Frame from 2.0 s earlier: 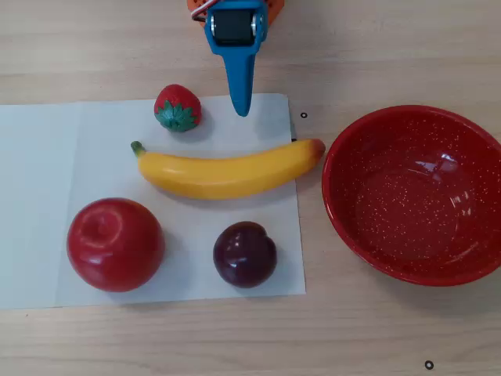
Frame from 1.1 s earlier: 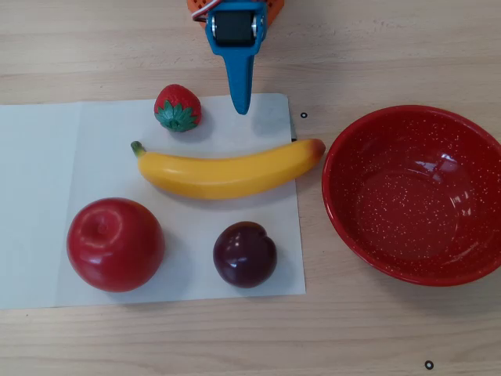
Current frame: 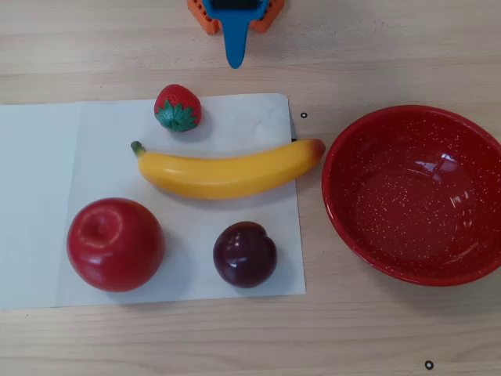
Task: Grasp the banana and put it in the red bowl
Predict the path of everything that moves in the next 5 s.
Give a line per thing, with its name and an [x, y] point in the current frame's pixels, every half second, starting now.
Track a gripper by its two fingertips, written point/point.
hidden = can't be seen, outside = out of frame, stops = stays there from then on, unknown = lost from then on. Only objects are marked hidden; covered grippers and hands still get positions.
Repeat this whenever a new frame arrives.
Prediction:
yellow banana: [229, 173] [229, 173] [229, 173] [229, 173] [229, 173] [229, 173] [229, 173] [229, 173] [228, 167] [223, 149] [212, 122]
blue gripper: [235, 67]/[235, 60] [227, 88]/[228, 72] [226, 132]/[226, 101] [225, 176]/[224, 130] [233, 202]/[229, 139] [249, 208]/[243, 144] [248, 212]/[242, 146] [246, 215]/[242, 147] [243, 204]/[241, 147] [236, 186]/[234, 133] [223, 163]/[221, 106]

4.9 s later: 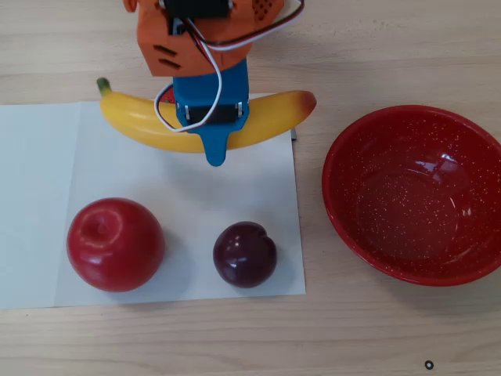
yellow banana: [207, 123] [245, 113] [316, 101] [397, 108] [406, 140] [428, 178] [439, 187] [437, 181] [438, 172] [437, 176] [435, 177]
blue gripper: [216, 164]/[214, 107] [270, 154]/[261, 95] [362, 135]/[333, 78] [455, 130]/[408, 81] [459, 158]/[414, 115] [458, 166]/[415, 136] [415, 127]/[381, 100] [349, 71]/[327, 39] [285, 47]/[279, 27] [261, 94]/[259, 85] [259, 124]/[257, 114]

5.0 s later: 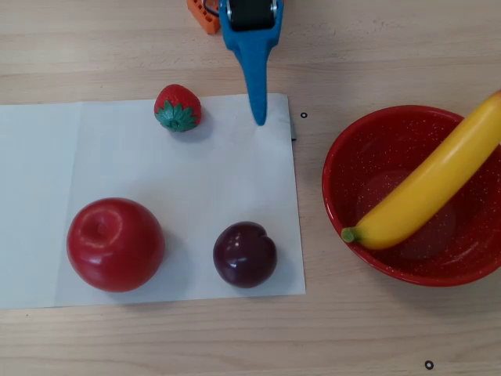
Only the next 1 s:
blue gripper: [260, 124]/[258, 114] [246, 121]/[245, 113] [241, 116]/[240, 108]

